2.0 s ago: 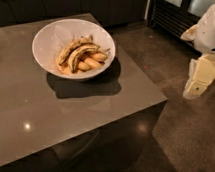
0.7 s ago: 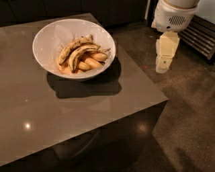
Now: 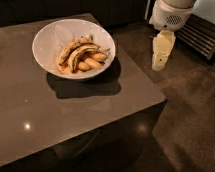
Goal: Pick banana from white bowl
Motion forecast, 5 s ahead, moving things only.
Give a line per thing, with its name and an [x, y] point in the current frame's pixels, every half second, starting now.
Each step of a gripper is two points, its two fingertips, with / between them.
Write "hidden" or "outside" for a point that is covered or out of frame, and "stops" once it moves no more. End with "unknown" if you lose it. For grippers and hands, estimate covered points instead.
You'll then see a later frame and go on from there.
robot gripper with cream fingers: [157, 69]/[150, 23] [143, 61]/[136, 19] [130, 55]/[123, 21] [125, 54]/[119, 19] [125, 53]/[119, 15] [122, 50]/[117, 17] [117, 45]/[113, 26] [113, 39]/[110, 34] [112, 37]/[110, 35] [112, 37]/[110, 34] [111, 46]/[109, 29]

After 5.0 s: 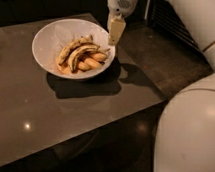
robot gripper with cream fingers: [111, 46]/[109, 29] [113, 50]/[109, 17] [113, 49]/[107, 13] [110, 43]/[105, 18] [107, 36]/[105, 25] [107, 32]/[105, 29] [109, 32]/[107, 29] [110, 36]/[107, 25] [111, 42]/[107, 16] [111, 45]/[106, 10] [109, 50]/[103, 13]

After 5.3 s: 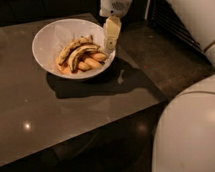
brown-spotted yellow banana: [82, 52] [82, 52] [82, 52] [82, 52] [82, 52] [82, 52] [82, 52] [82, 52] [82, 50] [82, 49] [82, 48]
robot gripper with cream fingers: [108, 52]/[101, 15] [103, 53]/[98, 22] [100, 52]/[96, 28] [98, 52]/[95, 33] [95, 51]/[94, 38] [95, 53]/[95, 43] [95, 54]/[94, 45] [94, 52]/[94, 45] [94, 50]/[93, 42] [93, 47]/[93, 40] [93, 46]/[93, 39]

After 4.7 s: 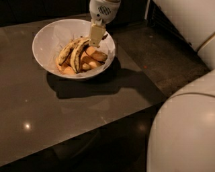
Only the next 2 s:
brown-spotted yellow banana: [82, 48] [81, 48] [78, 47] [77, 49] [72, 57]
robot gripper with cream fingers: [93, 46]/[93, 39] [93, 46]/[92, 38] [91, 44]/[91, 37] [90, 47]/[90, 39] [86, 55]/[86, 45]

